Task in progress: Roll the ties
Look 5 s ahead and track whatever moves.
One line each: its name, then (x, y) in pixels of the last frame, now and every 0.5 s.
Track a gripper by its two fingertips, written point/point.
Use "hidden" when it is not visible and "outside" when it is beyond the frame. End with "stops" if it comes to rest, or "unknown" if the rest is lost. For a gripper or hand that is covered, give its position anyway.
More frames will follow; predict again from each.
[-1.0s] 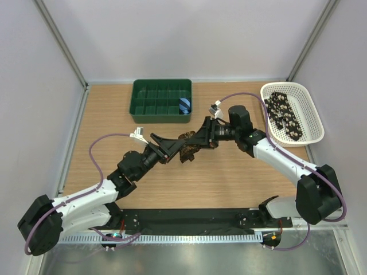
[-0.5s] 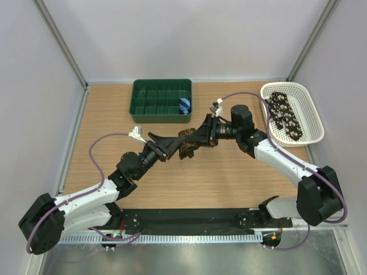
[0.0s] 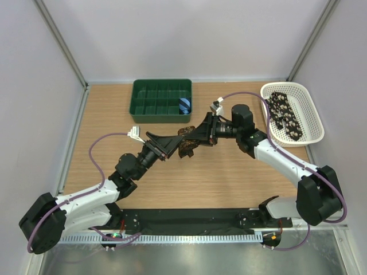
brown patterned tie: (188, 141) (188, 143) (191, 140) (192, 138) (190, 132) (189, 126) (195, 108) (201, 105) (205, 104) (199, 103) (192, 111)
green compartment tray: (161, 101) (161, 101) (161, 101) (161, 101) (161, 101) (161, 101) (161, 101) (161, 101) (161, 102) (159, 109) (159, 113)
rolled blue striped tie: (185, 106) (185, 106) (185, 106) (185, 106) (185, 106) (185, 106) (185, 106) (185, 106) (185, 106) (183, 112) (183, 117)
robot's left gripper: (181, 141)/(182, 136) (180, 145)/(182, 140) (173, 148)/(180, 141) (180, 147)/(185, 140) (185, 143)/(188, 137) (170, 136)/(179, 129) (145, 119)/(159, 111) (149, 102)/(160, 99) (155, 110)/(156, 110) (153, 120)/(154, 120) (154, 124)/(154, 124)
robot's right gripper: (186, 138)/(189, 142) (188, 139)/(190, 143) (193, 138)/(196, 141) (192, 136)/(195, 139) (192, 137)/(194, 141) (191, 129)/(194, 133) (195, 102)/(198, 107) (202, 103)/(206, 107) (205, 104)/(210, 107) (200, 100)/(206, 102) (191, 110)/(198, 111)

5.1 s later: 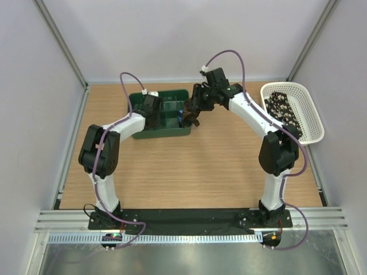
brown patterned tie: (190, 113) (187, 117) (185, 120) (182, 121) (179, 122) stops
rolled blue striped tie: (183, 118) (189, 122) stops
robot's left gripper: (155, 124)/(155, 124) (159, 125)/(159, 125) (155, 121)/(161, 121) (155, 122)/(162, 121) (157, 120)/(163, 119) (158, 119)/(164, 118) (152, 119)/(159, 118) (153, 123)/(159, 121) (149, 123)/(156, 121) (148, 125)/(155, 124) (137, 127)/(155, 121)
robot's right gripper: (188, 110)/(196, 110) (183, 109)/(190, 108) (177, 115)/(185, 114) (174, 118)/(182, 118) (172, 122)/(180, 122) (173, 125)/(180, 125) (173, 125)/(180, 124) (171, 123)/(183, 122) (169, 120)/(183, 119) (170, 117)/(181, 117) (168, 109)/(187, 106)

